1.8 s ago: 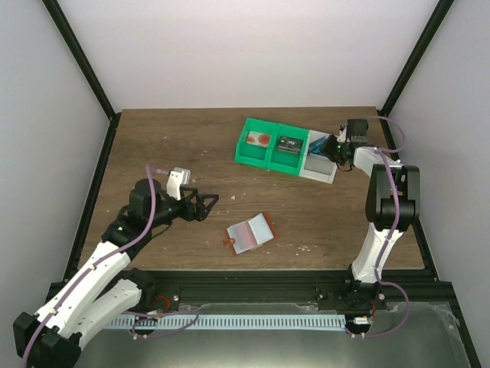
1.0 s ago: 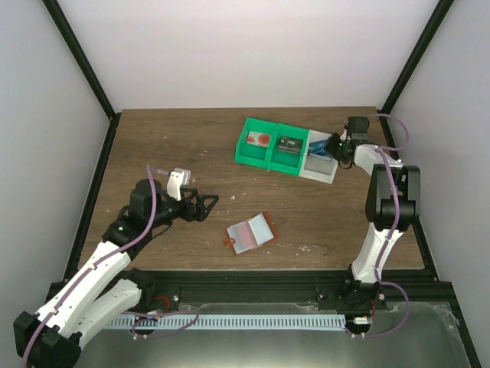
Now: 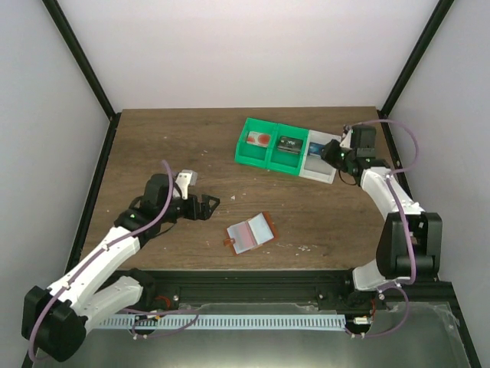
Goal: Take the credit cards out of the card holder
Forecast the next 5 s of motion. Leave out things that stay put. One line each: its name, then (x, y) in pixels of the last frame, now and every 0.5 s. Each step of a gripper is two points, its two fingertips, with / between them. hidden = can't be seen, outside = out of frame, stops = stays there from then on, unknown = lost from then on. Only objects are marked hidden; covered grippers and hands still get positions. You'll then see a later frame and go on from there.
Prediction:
robot's left gripper: (196, 196)/(219, 200) (218, 213)/(229, 211) (230, 227)/(240, 224) (230, 231)/(239, 228) (230, 232)/(240, 229) (233, 231)/(242, 227) (235, 232)/(243, 227) (233, 233)/(242, 228) (233, 233)/(242, 229) (232, 234)/(242, 229) (232, 223)/(242, 219)
robot's right gripper: (319, 148)/(323, 150) (295, 182)/(300, 184) (268, 212)/(274, 213) (263, 221)/(268, 221) (268, 226)/(268, 226) (271, 234)/(274, 235) (263, 226)/(268, 228) (249, 235)/(255, 236) (247, 237)/(251, 237) stops

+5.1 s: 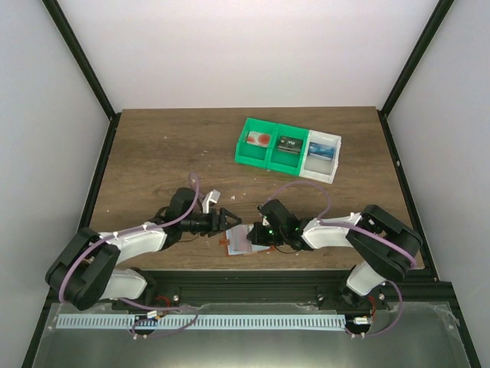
robot's left gripper: (232, 224)/(242, 220) (232, 232)/(242, 227) (235, 232)/(244, 226) (233, 228)/(243, 224) (229, 230)/(241, 226) (230, 231)/(241, 226) (231, 231)/(242, 226) (233, 230)/(243, 225) (236, 229)/(245, 224) (239, 226)/(247, 221) (241, 226)/(248, 221)

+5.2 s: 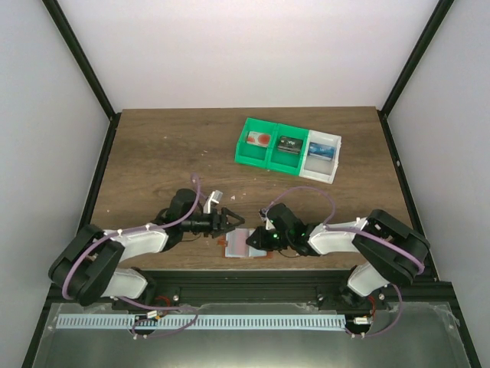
white credit card with red circles: (239, 243) (238, 242) (238, 242) (238, 242) (238, 242) (238, 242) (239, 242) (243, 242) (250, 242) (256, 242) (258, 242)
robot's left gripper: (236, 224)/(244, 219) (226, 226)/(235, 220) (228, 229)/(237, 222) (229, 229)/(237, 223) (228, 231)/(237, 224) (230, 233)/(239, 227) (234, 234)/(242, 228) (239, 233)/(247, 227) (245, 233)/(252, 227) (251, 231)/(258, 225) (253, 233)/(260, 227)
robot's right gripper: (246, 241)/(248, 241) (246, 241)/(246, 241) (246, 241)/(246, 241) (246, 241)/(246, 241) (246, 241)/(246, 241) (246, 241)/(246, 241) (246, 241)/(247, 241) (249, 240)/(250, 241) (252, 237)/(254, 237) (266, 226)/(268, 227) (268, 225)/(271, 226)

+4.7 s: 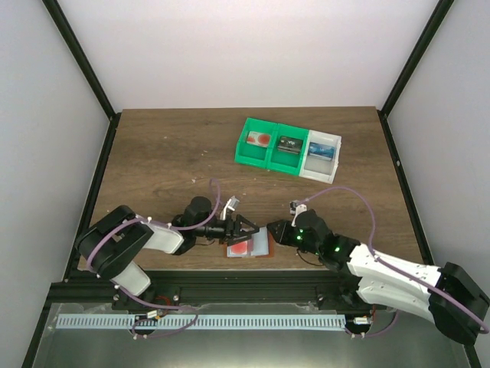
brown card holder with clear sleeves: (248, 242) (248, 242) (248, 242) (247, 242) (245, 242) (245, 242) (245, 242) (245, 242) (243, 239) (242, 235) (241, 234)
white credit card with red circles: (257, 242) (258, 242) (258, 242) (256, 242) (255, 242) (253, 242) (251, 242) (249, 240) (244, 232) (239, 224) (237, 218)
robot's left gripper: (252, 234)/(259, 228) (253, 232)/(260, 227) (246, 235)/(255, 230) (246, 236)/(254, 233) (247, 237)/(252, 235) (248, 237)/(250, 236) (249, 237)/(249, 237) (244, 235)/(244, 235) (232, 226)/(232, 226) (229, 224)/(229, 224) (232, 214)/(232, 214)
robot's right gripper: (267, 225)/(270, 225) (266, 227)/(269, 228) (261, 234)/(264, 235) (262, 239)/(263, 240) (261, 240)/(262, 240) (261, 240)/(261, 240) (261, 240)/(261, 240) (261, 240)/(261, 240) (261, 240)/(262, 240) (256, 236)/(260, 236) (240, 223)/(245, 225)

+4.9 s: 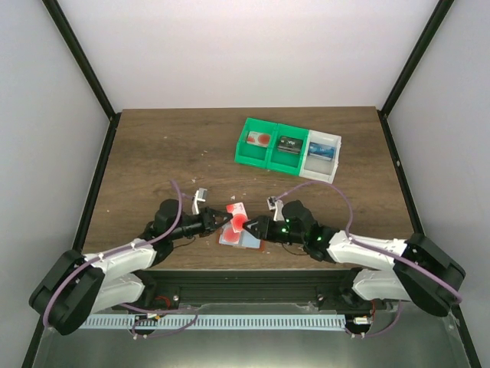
white credit card with red circles: (237, 217) (236, 220) (239, 240) (240, 236) (239, 211) (243, 203) (273, 160) (270, 141) (267, 139) (264, 136) (260, 136)
robot's left gripper: (232, 214)/(232, 214) (230, 220)/(233, 218) (234, 226)/(235, 228) (235, 223)/(235, 223) (229, 203)/(229, 203) (222, 201)/(229, 199) (210, 190)/(228, 193) (202, 191)/(225, 199) stops
robot's right gripper: (243, 225)/(250, 227) (242, 226)/(242, 226) (246, 245)/(246, 245) (245, 240)/(248, 237) (244, 223)/(245, 223) (249, 213)/(249, 213) (275, 172)/(275, 172) (272, 142)/(272, 142) (268, 144)/(268, 144) (263, 138)/(263, 138) (257, 134)/(259, 135)

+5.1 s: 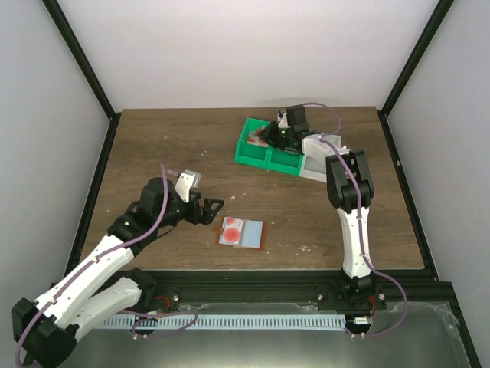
brown card holder with clear sleeves: (241, 234) (241, 234) (241, 234) (241, 234) (241, 234) (243, 234) (247, 233) (252, 233) stops
robot's left gripper: (200, 193)/(223, 201) (200, 193)/(223, 201) (199, 195)/(222, 202) (209, 203)/(228, 206) (211, 212)/(229, 212) (215, 226)/(230, 225) (225, 235)/(235, 233) (228, 225)/(233, 225) (235, 229)/(235, 229) stops
robot's right gripper: (257, 133)/(259, 134) (258, 132)/(260, 133) (260, 133)/(263, 135) (270, 156)/(274, 158) (275, 187)/(280, 189) (273, 205)/(277, 207) (267, 211)/(271, 212) (253, 225)/(258, 226) (252, 228)/(255, 228) (251, 232)/(255, 232) (248, 230)/(251, 230)

